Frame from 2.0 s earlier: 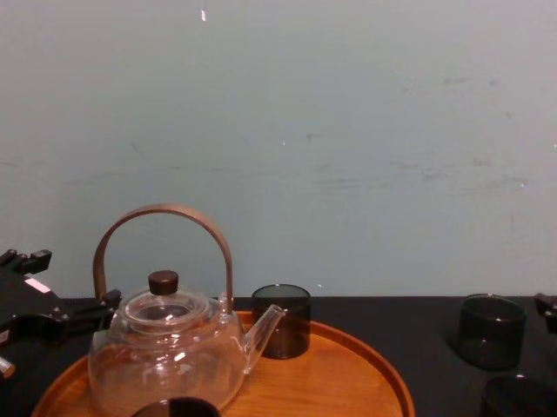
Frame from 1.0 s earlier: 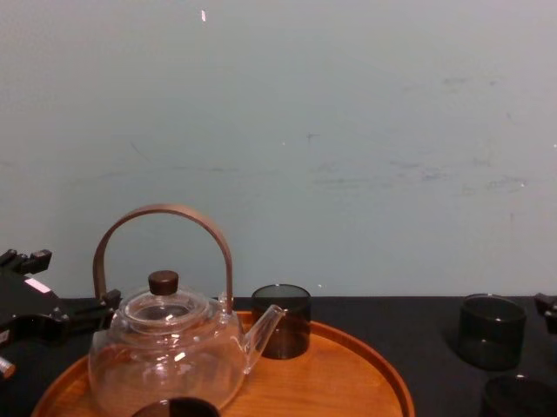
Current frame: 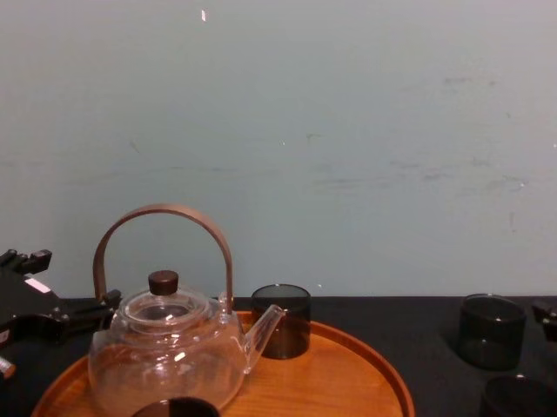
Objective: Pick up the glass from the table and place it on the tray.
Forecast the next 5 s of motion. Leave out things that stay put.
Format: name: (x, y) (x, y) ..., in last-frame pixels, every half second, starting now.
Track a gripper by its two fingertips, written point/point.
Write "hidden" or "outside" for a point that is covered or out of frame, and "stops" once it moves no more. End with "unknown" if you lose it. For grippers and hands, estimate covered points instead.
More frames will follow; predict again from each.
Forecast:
right gripper: (535, 309)/(555, 281) (543, 328)/(555, 299) (551, 347)/(555, 317) outside outside outside outside outside (494, 415)/(547, 407) (488, 415)/(537, 408) (481, 415)/(526, 407)

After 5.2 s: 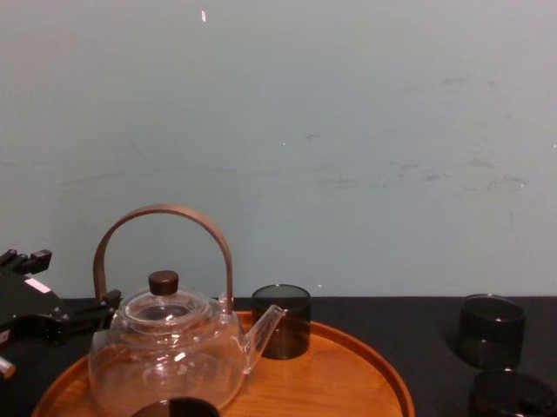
smoky glass cup: (512, 407) (510, 407) (467, 368) (391, 360) (314, 368) (273, 400) (272, 410) (276, 412) (280, 414) stops
right gripper: (479, 415)/(523, 407) (477, 415)/(521, 405) (425, 397)/(494, 354) (347, 397)/(414, 346) (273, 404)/(330, 355) (243, 415)/(292, 389) (243, 415)/(289, 405) (247, 415)/(293, 408) (252, 415)/(298, 412) (272, 415)/(319, 415) (340, 415)/(391, 413)

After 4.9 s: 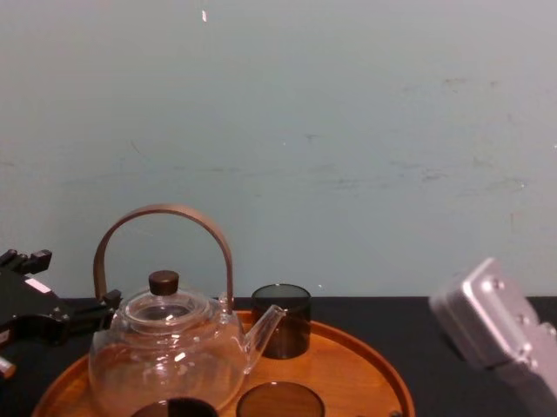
right gripper: (329, 415)/(379, 415) (385, 411)/(439, 397) (441, 405)/(500, 376) (488, 397)/(549, 358) (496, 387)/(553, 349) (505, 376)/(555, 340) (505, 369)/(555, 334) (505, 361)/(555, 328) (500, 353)/(553, 323) (489, 344)/(544, 321) (479, 338)/(534, 319)

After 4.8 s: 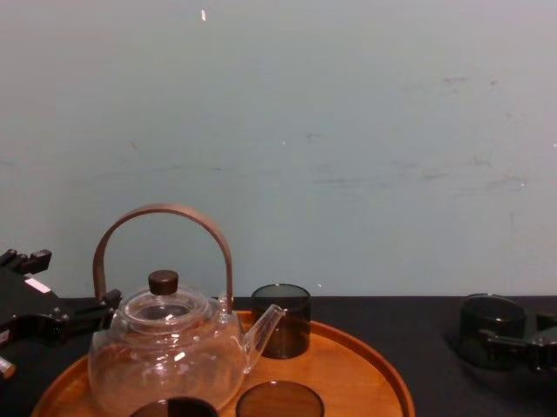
smoky glass cup: (492, 332) (492, 332) (492, 332) (488, 331) (486, 331) (485, 331) (480, 330) (463, 315) (428, 306) (402, 312) (379, 324)
right gripper: (482, 339)/(539, 320) (474, 337)/(527, 318) (468, 333)/(519, 315) (460, 331)/(508, 313) (458, 330)/(504, 313) (459, 330)/(503, 313) (455, 328)/(501, 310) (438, 315)/(489, 294) (414, 313)/(456, 281) (388, 320)/(429, 285) (361, 334)/(404, 297)

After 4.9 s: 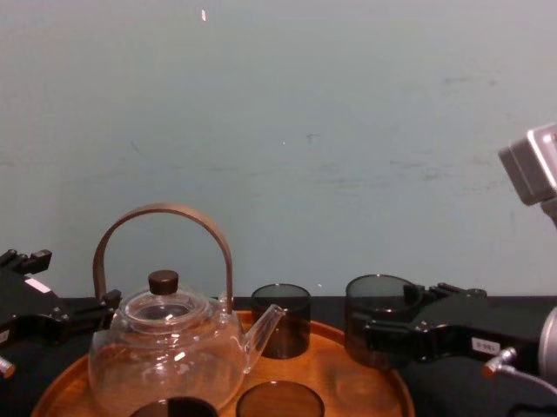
smoky glass cup: (382, 321) (365, 334) (354, 340) (343, 347) (336, 355) (335, 360) (334, 367) stops
right gripper: (365, 331)/(407, 295) (346, 345)/(389, 307) (337, 351)/(378, 313) (327, 357)/(367, 321) (316, 366)/(360, 328) (313, 369)/(359, 331) (311, 369)/(361, 329) (318, 373)/(370, 337) (359, 363)/(413, 330) (406, 348)/(465, 320) (457, 331)/(519, 306)

